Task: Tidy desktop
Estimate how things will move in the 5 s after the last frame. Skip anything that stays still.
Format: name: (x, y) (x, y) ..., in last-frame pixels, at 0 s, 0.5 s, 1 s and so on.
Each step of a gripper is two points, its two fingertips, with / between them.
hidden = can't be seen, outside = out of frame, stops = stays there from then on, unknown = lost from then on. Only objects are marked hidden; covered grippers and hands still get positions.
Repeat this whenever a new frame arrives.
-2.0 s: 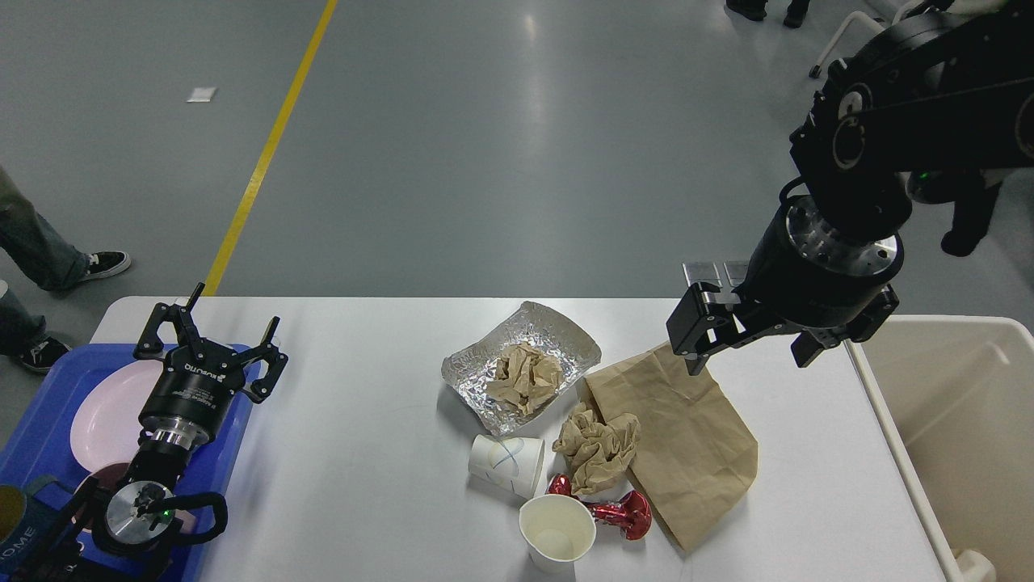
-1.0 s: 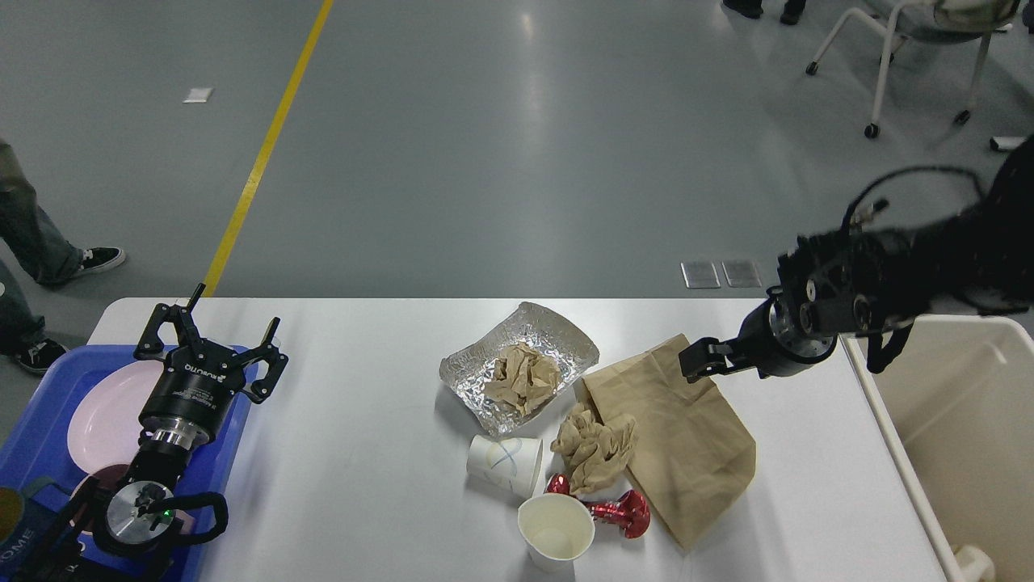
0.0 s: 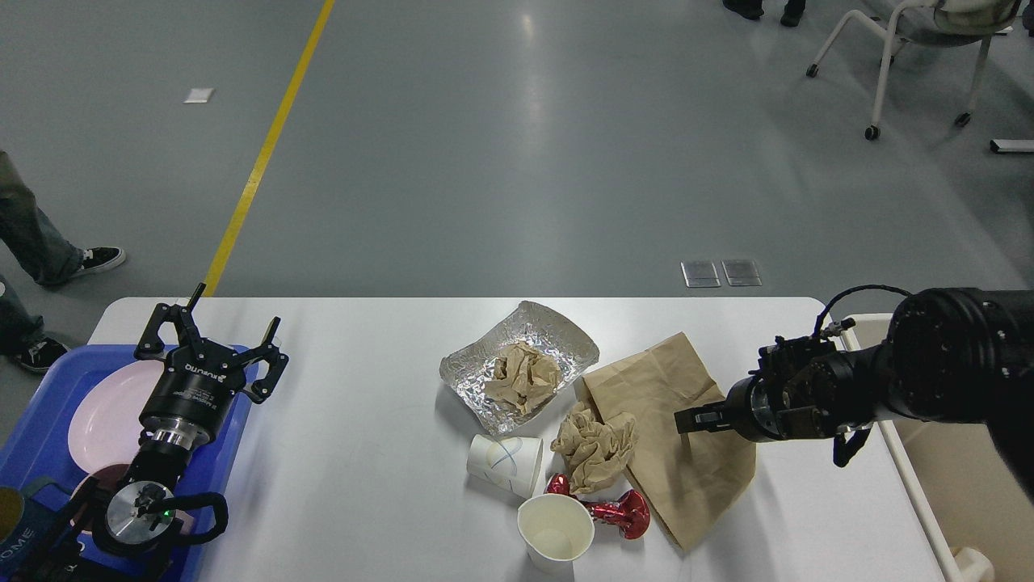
flat brown paper bag: (672, 438) (689, 443) (715, 427) (746, 381) (778, 343) (895, 313) (985, 354) (1005, 459) (989, 477) (968, 481) (941, 487)
robot's right gripper: (702, 413)/(713, 411) (721, 429)/(721, 429) (740, 432)/(740, 432) (785, 372)/(785, 372) (812, 347)/(812, 347) (937, 315)/(937, 315) outside outside (1019, 505)/(1019, 505) (994, 493)/(1029, 521) (999, 467)/outside

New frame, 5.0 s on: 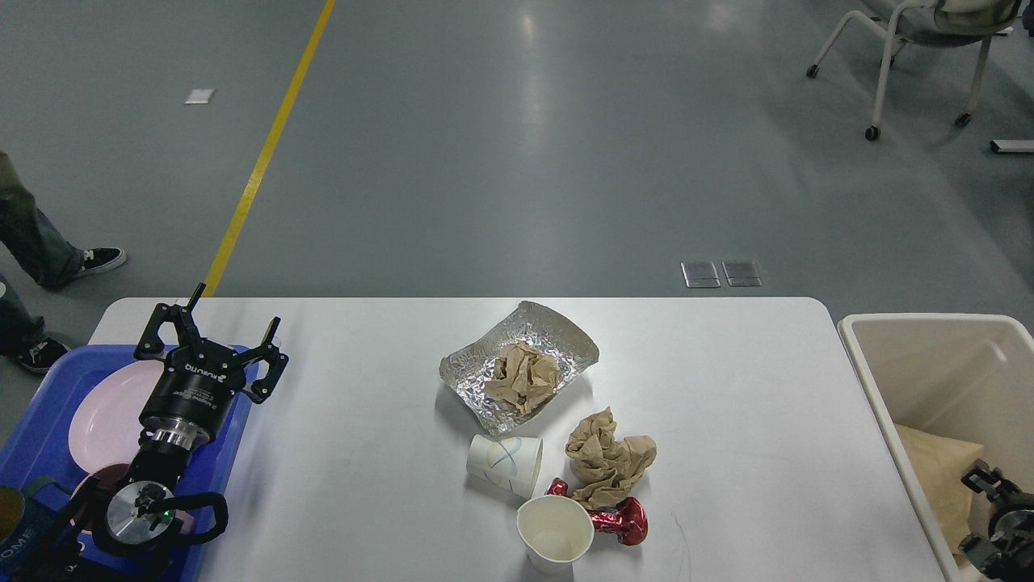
crushed red can: (598, 513) (598, 513) (598, 513) (598, 513) (598, 513) (598, 513) (598, 513) (598, 513) (593, 521) (588, 530) (586, 534)
robot's right gripper: (999, 467)/outside (1012, 399)/outside (909, 289)/(989, 313) (746, 262)/(838, 271) (713, 338)/(810, 342) (684, 342)/(777, 344) (646, 317)/(714, 343) (570, 341)/(621, 375) (546, 361)/(588, 397) (563, 364)/(593, 393) (580, 384)/(584, 387)

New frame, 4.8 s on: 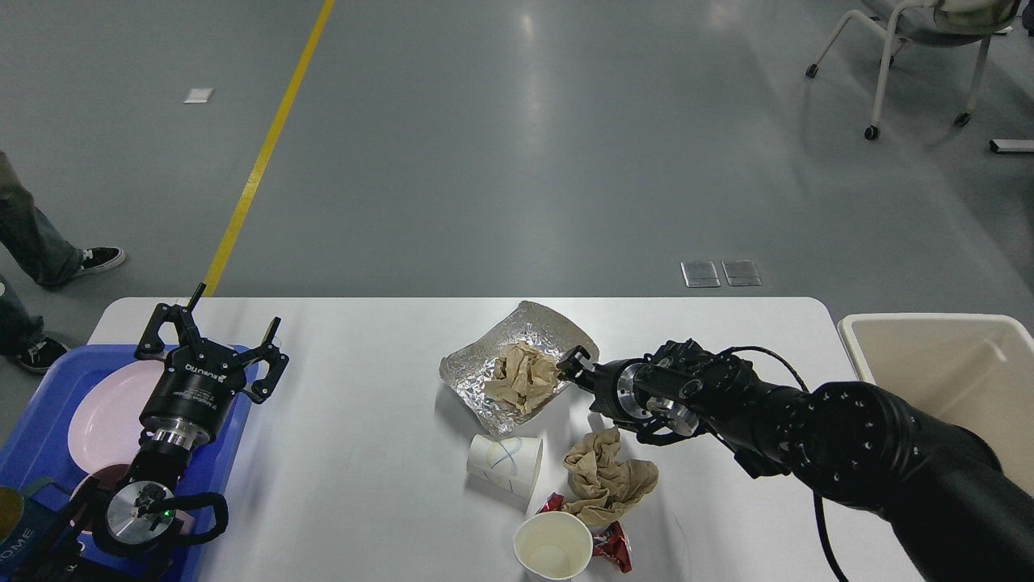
silver foil tray: (520, 365) (522, 370) (525, 374) (542, 368) (565, 359) (594, 368) (638, 370) (874, 338) (920, 391) (957, 447) (973, 483)
crumpled brown paper: (523, 377) (528, 380) (532, 384) (548, 377) (570, 367) (588, 379) (618, 380) (836, 355) (883, 405) (922, 458) (937, 496)
robot's right gripper: (573, 376)/(589, 392) (583, 380)/(583, 380) (584, 378)/(584, 378) (605, 355)/(605, 355) (647, 333)/(647, 333) (689, 342)/(689, 342) (726, 336)/(726, 336) (971, 325)/(971, 325) outside outside outside

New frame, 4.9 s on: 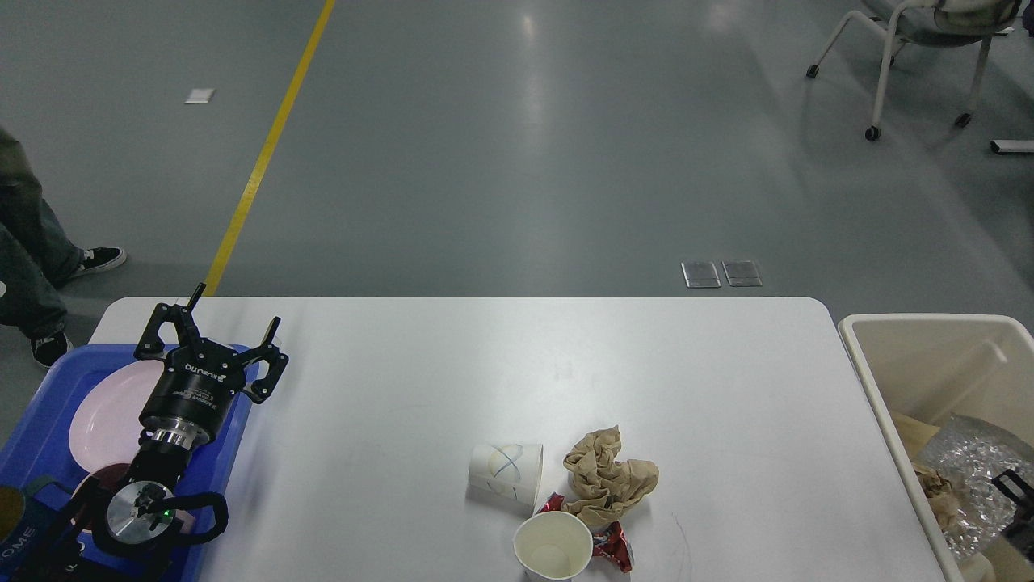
silver foil tray: (976, 483) (959, 483) (946, 481) stops
robot's right gripper: outside (997, 486)/outside (1014, 453)/outside (988, 377)/outside (854, 280)/(939, 299) (728, 294)/(825, 300) (676, 317)/(769, 321) (595, 406)/(669, 409) (578, 437)/(644, 444) (575, 448)/(639, 457) (584, 476)/(636, 478)

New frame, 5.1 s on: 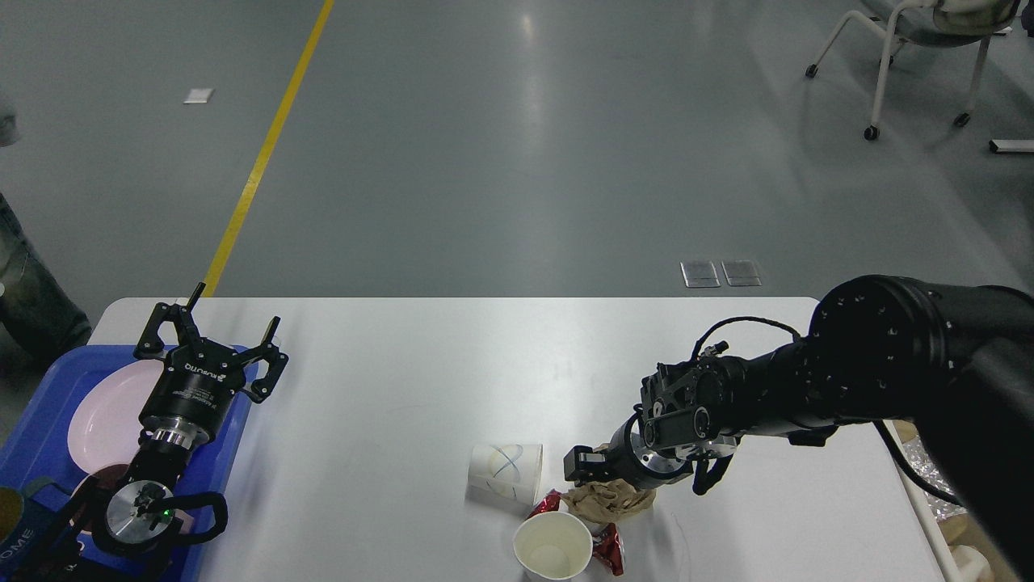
crumpled brown paper: (609, 491) (619, 503) (641, 490) (693, 419) (751, 378) (872, 355) (978, 395) (1006, 457) (979, 476) (979, 469) hidden
robot's right gripper: (584, 474)/(628, 476) (616, 484)/(616, 484) (632, 472)/(632, 472) (679, 390)/(679, 390) (715, 357)/(715, 357) (857, 325)/(857, 325) (1012, 371)/(1012, 371) (1031, 445)/(1031, 445) (982, 471)/(982, 471) (964, 439)/(1032, 482) (963, 436)/(1032, 479)

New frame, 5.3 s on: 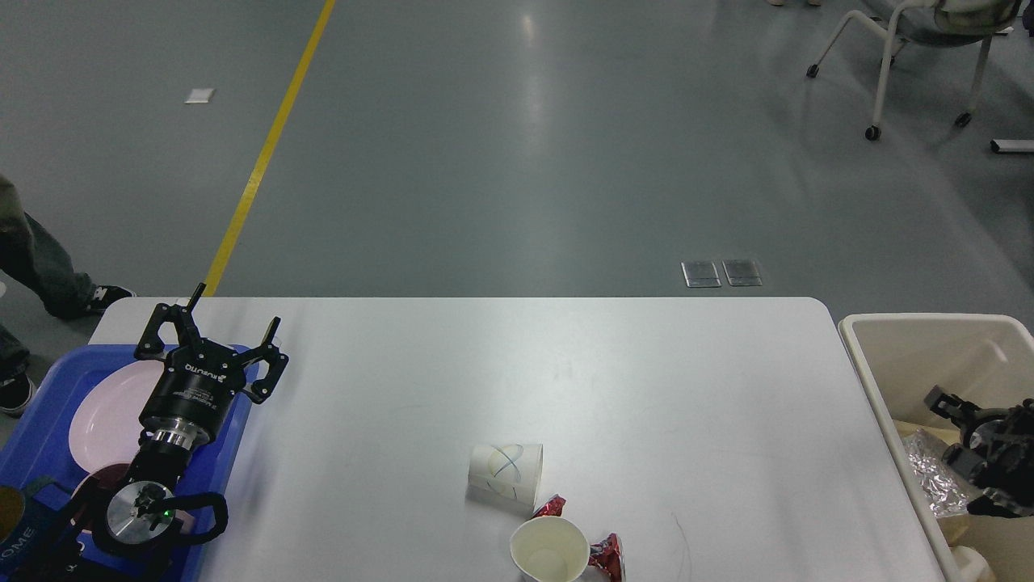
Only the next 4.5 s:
white paper cup: (549, 553) (549, 553) (549, 553) (549, 553) (549, 553) (549, 553) (549, 553) (555, 556) (569, 545) (586, 522)
robot's right gripper: (961, 400)/(1029, 442) (878, 303)/(956, 325) (769, 287)/(863, 290) (713, 348)/(814, 343) (628, 406)/(717, 397) (570, 522)/(649, 507) (553, 536)/(624, 526) (581, 547)/(591, 545) (586, 558)/(586, 558) (606, 547)/(606, 547)

